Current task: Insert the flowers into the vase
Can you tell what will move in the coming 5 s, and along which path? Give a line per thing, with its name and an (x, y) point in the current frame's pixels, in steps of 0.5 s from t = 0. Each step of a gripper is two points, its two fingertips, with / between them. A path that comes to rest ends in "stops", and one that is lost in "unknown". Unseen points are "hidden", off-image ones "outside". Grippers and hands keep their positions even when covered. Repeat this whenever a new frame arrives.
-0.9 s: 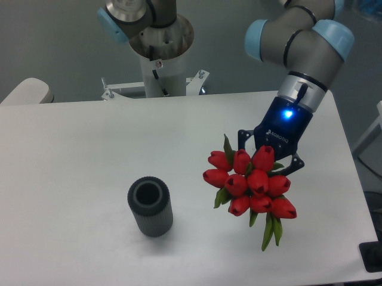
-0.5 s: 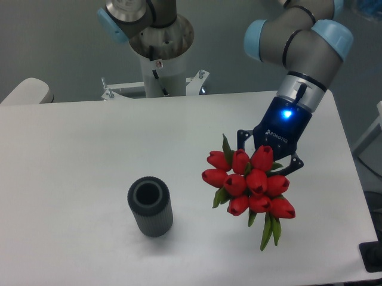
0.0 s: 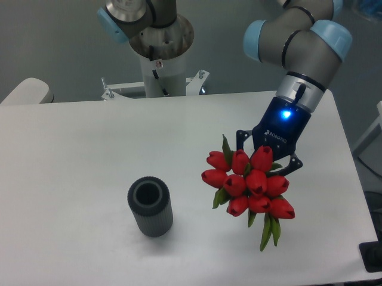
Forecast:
red tulip bouquet: (248, 187) (230, 191) (210, 183) (195, 156) (175, 138) (155, 132) (141, 132) (138, 134) (139, 144) (144, 158) (147, 168)
gripper: (249, 193)/(240, 188) (233, 196)/(225, 191) (216, 198)/(207, 192) (193, 184)/(185, 176) (164, 173)/(157, 164) (150, 167)/(144, 158) (137, 168)/(132, 160) (135, 168)/(129, 160) (138, 175)/(132, 168) (142, 186)/(137, 179) (146, 192)/(141, 184)

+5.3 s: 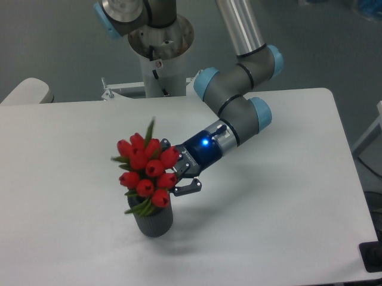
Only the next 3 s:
red tulip bouquet: (146, 172) (140, 184) (137, 193) stops
gripper: (152, 196)/(140, 180) (163, 202)/(140, 170) (168, 203)/(144, 173) (205, 195)/(177, 167) (249, 178)/(214, 155) (277, 159)/(239, 144) (318, 149)/(276, 136)

